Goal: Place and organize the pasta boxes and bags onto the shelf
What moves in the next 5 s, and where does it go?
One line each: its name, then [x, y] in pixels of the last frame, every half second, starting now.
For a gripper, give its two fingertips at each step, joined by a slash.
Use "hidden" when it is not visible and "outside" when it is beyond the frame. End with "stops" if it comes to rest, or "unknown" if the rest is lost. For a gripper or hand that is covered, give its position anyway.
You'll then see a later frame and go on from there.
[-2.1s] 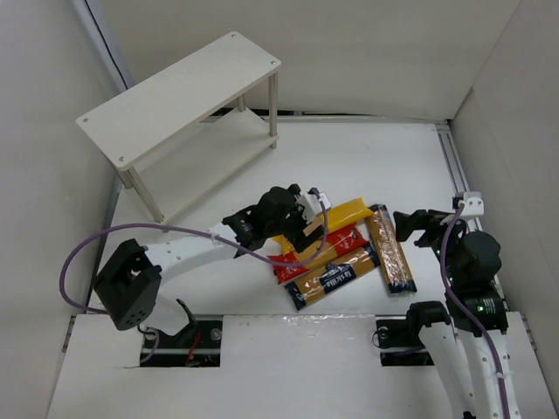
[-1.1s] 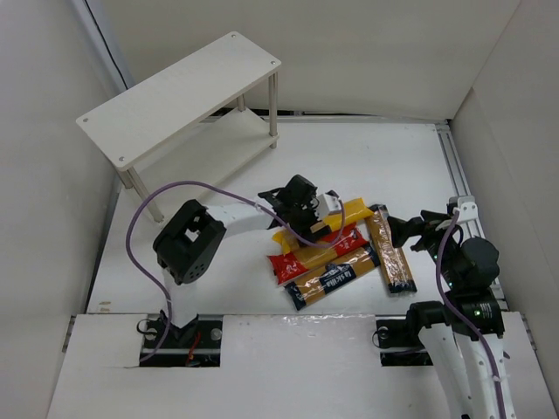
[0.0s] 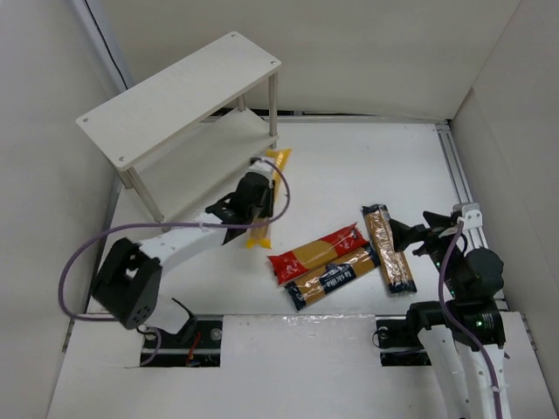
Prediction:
yellow spaghetti bag: [268, 198] [201, 179] [170, 176] [177, 175] stops
red spaghetti bag: [318, 253] [318, 253] [318, 253] [318, 253] [318, 253] [319, 254] [291, 228] [257, 195] [228, 172] [224, 161] [220, 150]
robot's left gripper: [265, 200]/[271, 201] [199, 186]/[204, 182] [161, 178]/[176, 163] [194, 170]/[221, 157] [291, 216]/[313, 236] [317, 245]/[328, 271] [330, 241]/[332, 244] [285, 205]/[290, 207] [212, 160]/[217, 157] [196, 150]/[199, 145] [192, 133]/[208, 110]
robot's right gripper: [391, 218]/[423, 211] [393, 219]/[425, 212] [394, 218]/[427, 211] [391, 215]/[422, 213] [390, 223]/[420, 230] [394, 220]/[424, 227] [395, 218]/[426, 226] stops

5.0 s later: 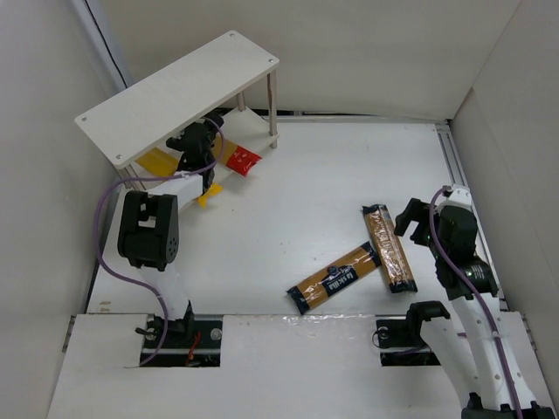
navy-labelled spaghetti bag: [335, 278] [335, 278] [335, 278] [335, 278] [297, 211] [238, 132] [115, 72] [133, 104] stops
clear spaghetti bag with navy ends: [390, 249] [390, 249] [390, 249] [390, 249] [390, 249] [390, 249] [390, 249] [390, 249] [390, 249] [387, 250] [375, 245]
robot's left gripper: [193, 133]/[211, 111] [282, 174]/[307, 183] [319, 253]/[334, 280] [330, 261]/[346, 288] [322, 257]/[327, 263] [221, 108]/[230, 106] [103, 68]/[109, 60] [115, 102]/[131, 83] [99, 88]/[131, 62] [181, 101]/[212, 90] [239, 117]/[270, 119]
robot's right gripper: [398, 217]/[430, 224] [396, 218]/[427, 224] [395, 216]/[426, 222] [395, 216]/[426, 221] [395, 216]/[427, 221] [395, 216]/[427, 221] [395, 216]/[426, 221] [391, 220]/[422, 226] [379, 238]/[408, 244] [372, 250]/[400, 254] [375, 250]/[383, 250]

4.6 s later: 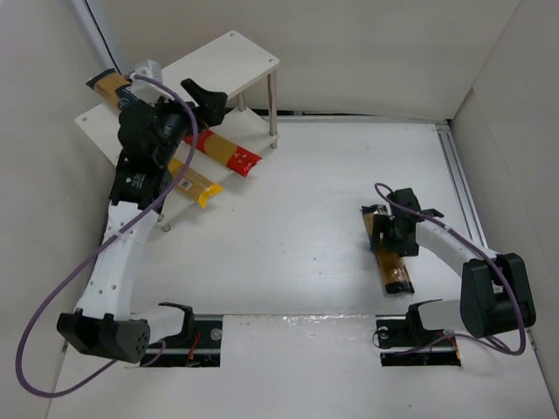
clear spaghetti bag with navy ends: [387, 250] [372, 245] [361, 226] [355, 216] [348, 213] [333, 202] [309, 179] [242, 83] [209, 55] [208, 69] [205, 74]
robot's left gripper: [193, 102]/[224, 93] [252, 120]/[282, 126] [309, 194]/[325, 203] [325, 199]/[343, 201] [342, 198]/[361, 197] [355, 201]/[363, 200] [318, 169]/[324, 167] [237, 24]/[242, 20] [208, 48]/[213, 35] [176, 61]/[196, 37] [131, 46]/[158, 23]
robot's right gripper: [373, 251]/[398, 255] [372, 250]/[379, 250] [361, 219]/[367, 217] [354, 220]/[360, 217] [344, 216]/[349, 213] [339, 217]/[346, 214] [361, 215]/[387, 200] [383, 220]/[413, 210] [390, 218]/[421, 212] [393, 217]/[425, 215] [387, 218]/[419, 217]

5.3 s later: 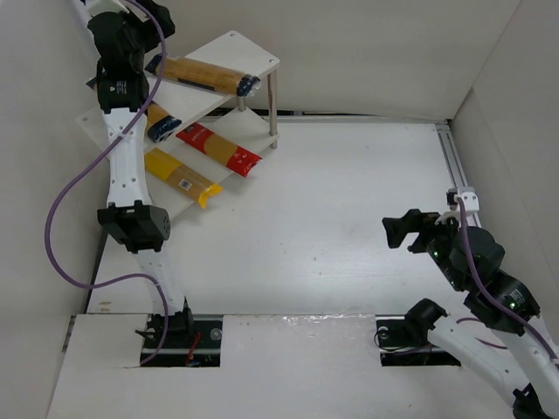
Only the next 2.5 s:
clear spaghetti bag with navy ends: [203, 75] [203, 75] [200, 75] [189, 74] stops
robot's left gripper: [136, 27]/[166, 9] [220, 47]/[261, 51] [249, 89]/[282, 102] [224, 94]/[255, 103] [211, 91]/[252, 99] [259, 153]/[294, 164]
robot's right gripper: [385, 217]/[417, 216] [385, 223]/[417, 222] [405, 236]/[434, 236] [405, 237]/[434, 237] [402, 235]/[431, 236] [376, 221]/[409, 225]

